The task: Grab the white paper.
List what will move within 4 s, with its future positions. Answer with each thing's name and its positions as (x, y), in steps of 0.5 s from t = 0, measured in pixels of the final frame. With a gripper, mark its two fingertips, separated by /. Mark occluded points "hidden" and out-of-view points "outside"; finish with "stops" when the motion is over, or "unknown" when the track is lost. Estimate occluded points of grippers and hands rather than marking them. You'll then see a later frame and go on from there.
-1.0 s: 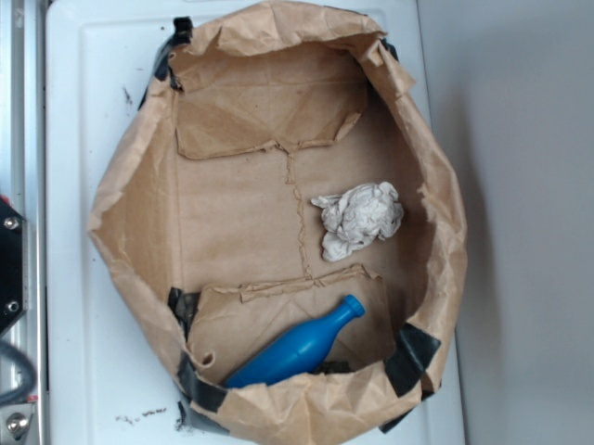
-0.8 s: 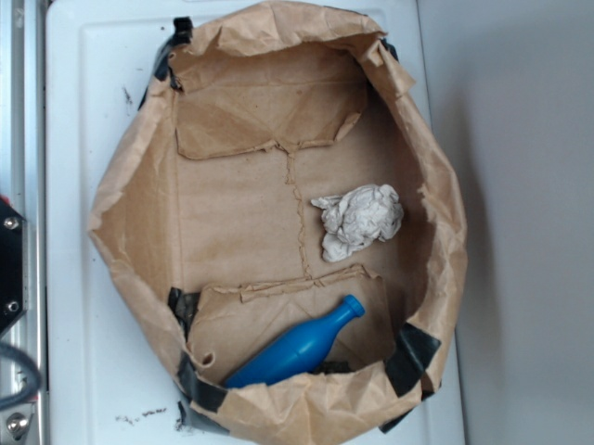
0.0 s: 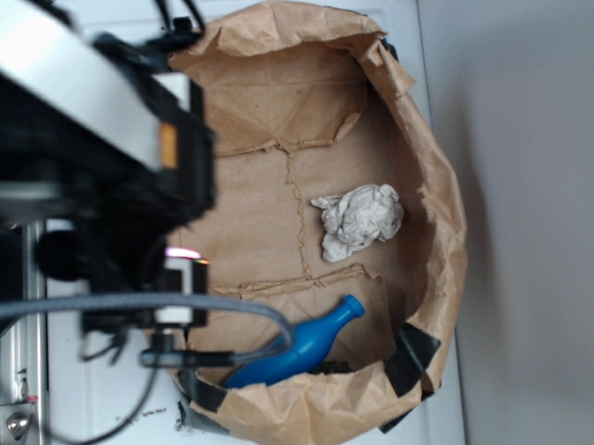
crumpled white paper: (360, 220) (361, 219) (368, 217) (372, 207) (367, 195) (364, 190) (363, 192) (349, 185) (332, 188)
black robot gripper: (193, 271)/(186, 108) (307, 259)/(303, 156) (373, 244)/(373, 169) (366, 239)/(368, 169) (319, 236)/(329, 143) (325, 226)/(326, 123) (373, 231)/(377, 142) (378, 234)/(383, 152) (364, 234)/(368, 146)

